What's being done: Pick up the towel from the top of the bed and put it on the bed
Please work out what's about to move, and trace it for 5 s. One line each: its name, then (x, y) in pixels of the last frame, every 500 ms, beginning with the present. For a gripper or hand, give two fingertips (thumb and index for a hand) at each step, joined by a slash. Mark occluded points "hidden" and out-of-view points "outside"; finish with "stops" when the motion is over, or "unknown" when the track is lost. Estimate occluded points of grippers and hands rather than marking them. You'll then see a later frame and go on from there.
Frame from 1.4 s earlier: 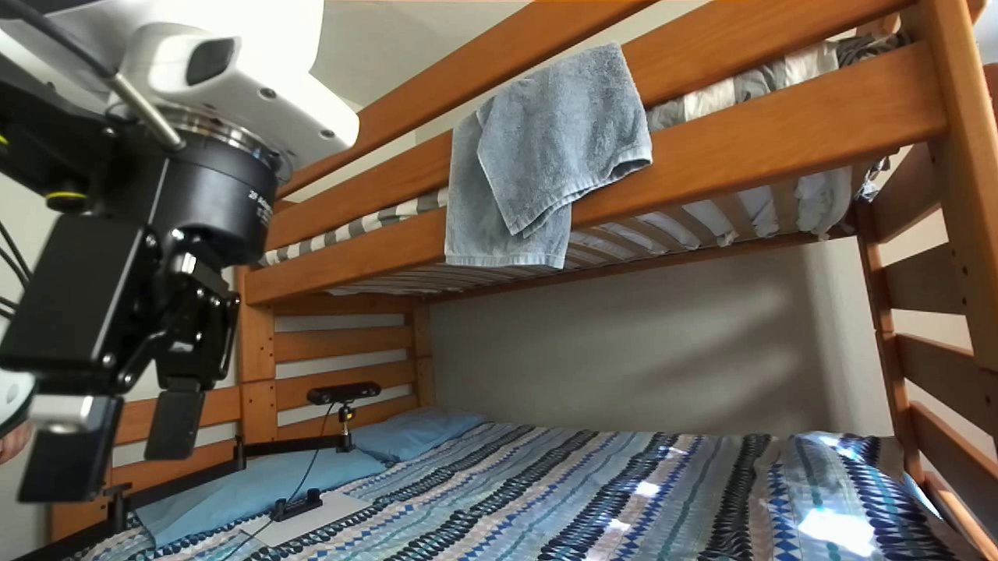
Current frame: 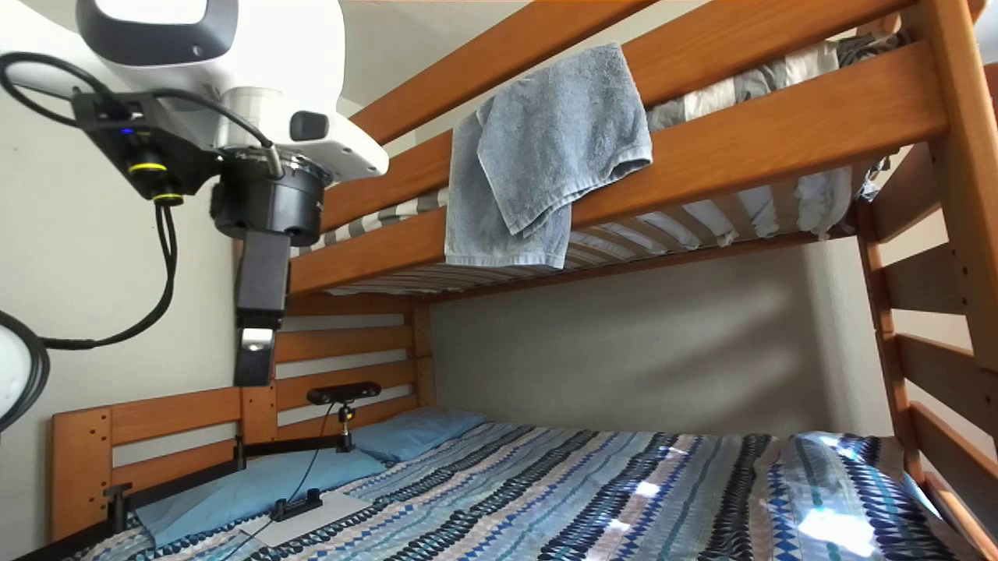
light blue towel: (543, 156) (543, 156) (543, 156) (543, 156) (543, 156) (543, 156) (543, 156) (543, 156) (543, 157) (550, 151) (559, 143)
human hand on the left: outside outside (54, 228)/(72, 246) (84, 184)/(106, 201) outside outside outside outside outside outside outside
human hand on the right: outside (4, 455)/(1, 470) (19, 469)/(9, 480) (28, 471)/(14, 480) (25, 476)/(13, 486) (18, 475)/(8, 486) (8, 473)/(2, 485) stops
gripper: (252, 387)/(257, 377) (332, 304)/(307, 314) (415, 253)/(380, 273) (460, 206)/(427, 228) (467, 186)/(435, 206) (471, 183)/(440, 204) (487, 169)/(458, 192) (507, 140)/(483, 163) (516, 152)/(504, 164) (511, 149)/(508, 152) (519, 125)/(516, 129)

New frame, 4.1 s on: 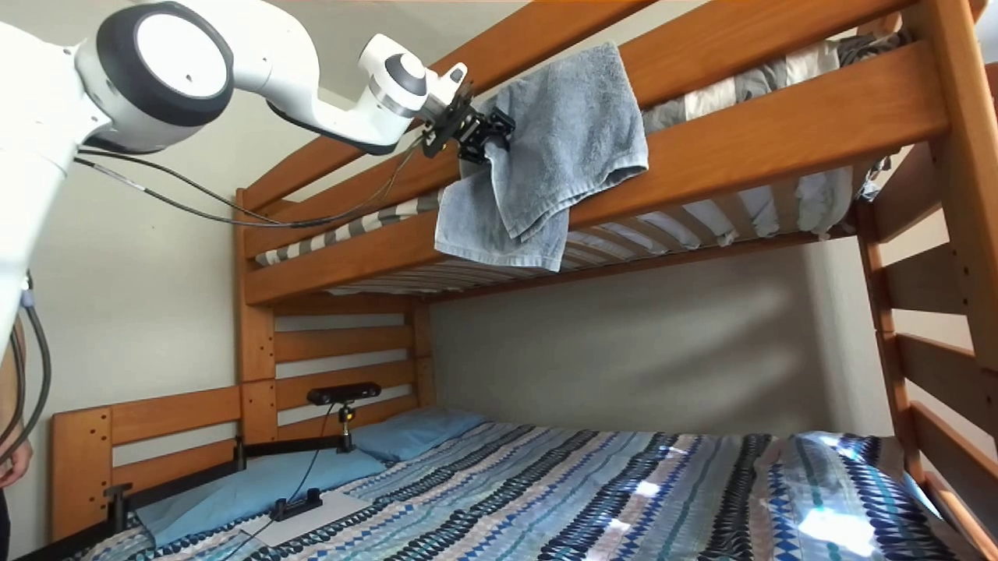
light blue towel: (543, 157) (551, 150) (560, 142) (564, 132) (567, 147) (566, 187) (538, 276) (516, 359) (522, 404) (525, 420) (540, 457)
gripper: (515, 152)/(504, 163) (511, 147)/(508, 150) (520, 120)/(517, 124) (515, 91)/(512, 96) (517, 106)/(515, 111) (516, 164)/(514, 168) (521, 205)/(518, 210) (509, 279)/(505, 281) (525, 321)/(520, 323) (525, 333)/(520, 335) (547, 374)/(542, 375)

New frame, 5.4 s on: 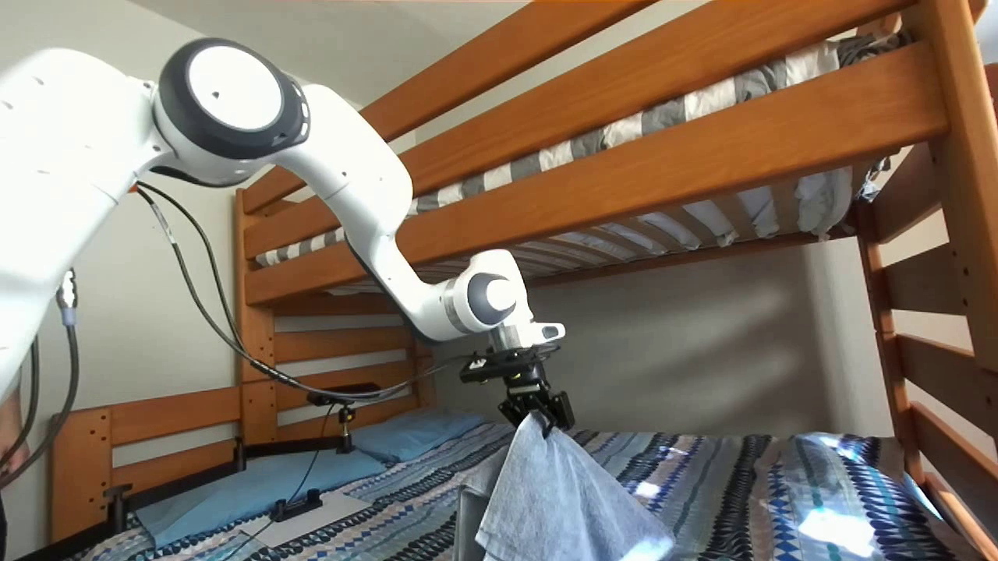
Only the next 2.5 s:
light blue towel: (554, 510) (552, 537) (555, 544) stops
gripper: (548, 447)/(542, 447) (545, 509)/(539, 508) (542, 558)/(535, 556) outside (524, 522)/(492, 516) (518, 413)/(478, 413)

